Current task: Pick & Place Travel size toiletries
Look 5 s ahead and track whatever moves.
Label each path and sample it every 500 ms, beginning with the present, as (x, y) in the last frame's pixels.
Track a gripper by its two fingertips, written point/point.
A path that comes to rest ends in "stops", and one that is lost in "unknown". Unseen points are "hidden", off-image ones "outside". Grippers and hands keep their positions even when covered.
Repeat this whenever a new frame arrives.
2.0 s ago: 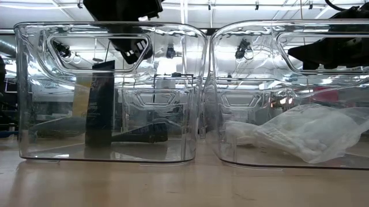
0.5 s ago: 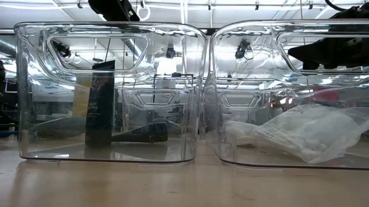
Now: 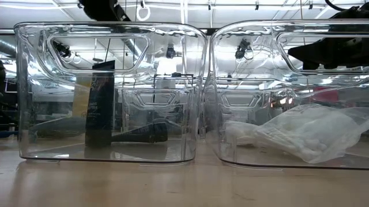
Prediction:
robot's left gripper: (127, 34)/(127, 33) (117, 43)/(117, 43) (105, 52)/(105, 52) (102, 66)/(101, 65) (89, 77)/(89, 77) (72, 97)/(73, 96) (74, 97)/(75, 96) (72, 99)/(77, 94) (72, 100)/(79, 93) (70, 108)/(74, 105) (68, 116)/(73, 113)

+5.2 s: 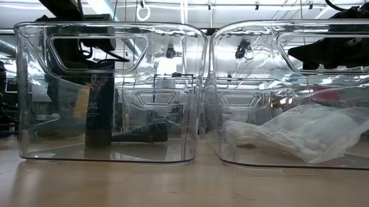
dark grey toiletry tube: (61, 125) (61, 125) (61, 125) (61, 126) (61, 126) (61, 126) (61, 125) (61, 117) (61, 104) (60, 97) (66, 89)
robot's left gripper: (66, 120)/(71, 118) (71, 125)/(77, 124) (70, 129)/(76, 127) (66, 132)/(71, 131) (66, 132)/(70, 132) (66, 132)/(70, 132) (66, 132)/(70, 132) (71, 124)/(73, 123) (71, 110)/(74, 106) (68, 107)/(70, 102) (85, 88)/(87, 82)

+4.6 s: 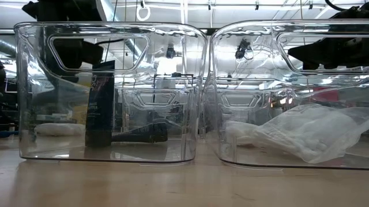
dark grey toiletry tube: (60, 95) (67, 87) (73, 80) (73, 80) (82, 72) (97, 59) (109, 56) (126, 53) (141, 48) (148, 51) (147, 63)
robot's left gripper: (71, 104)/(72, 99) (87, 85)/(89, 79) (90, 82)/(92, 75) (90, 82)/(92, 75) (92, 81)/(93, 75) (110, 62)/(111, 54) (120, 61)/(122, 52) (135, 58)/(139, 49) (147, 49)/(150, 40) (154, 51)/(158, 43) (151, 65)/(155, 56)

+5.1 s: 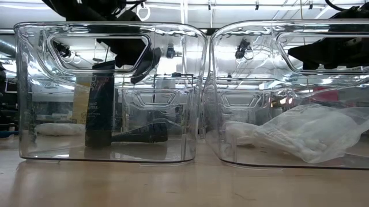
dark grey toiletry tube: (147, 66) (145, 81) (150, 87) (156, 112) (158, 125) stops
robot's left gripper: (151, 65)/(154, 57) (152, 81)/(156, 73) (157, 90)/(160, 82) (156, 92)/(160, 81) (156, 91)/(159, 81) (145, 78)/(147, 68) (130, 75)/(129, 68) (117, 81)/(111, 77) (107, 86)/(91, 85) (88, 99)/(64, 98) (76, 109)/(48, 110)

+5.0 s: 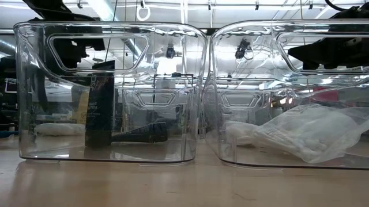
white vanity pack bag: (61, 129) (61, 129) (61, 129) (61, 129) (61, 129) (61, 129) (61, 129) (61, 129) (61, 129) (61, 128) (61, 120)
robot's left gripper: (76, 109)/(48, 110) (80, 119)/(53, 120) (78, 124)/(50, 125) (76, 129)/(51, 131) (69, 133)/(48, 135) (65, 133)/(51, 134) (62, 133)/(53, 134) (60, 133)/(55, 134) (58, 134)/(57, 134) (61, 133)/(60, 133) (77, 112)/(76, 112)

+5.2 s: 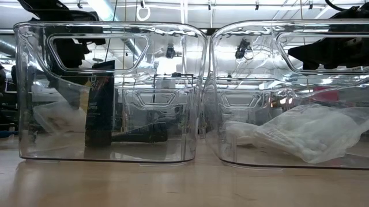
white vanity pack bag: (61, 117) (66, 105) (81, 91) (93, 77) (104, 63) (116, 50) (125, 47) (134, 46) (143, 42) (154, 32) (166, 22)
robot's left gripper: (78, 107)/(78, 107) (86, 90)/(86, 90) (105, 64)/(104, 64) (112, 56)/(112, 56) (126, 33)/(126, 33) (130, 29)/(130, 29) (152, 19)/(152, 19) (156, 25)/(156, 25) (160, 20)/(160, 20) (177, 9)/(177, 9) (184, 2)/(184, 2)

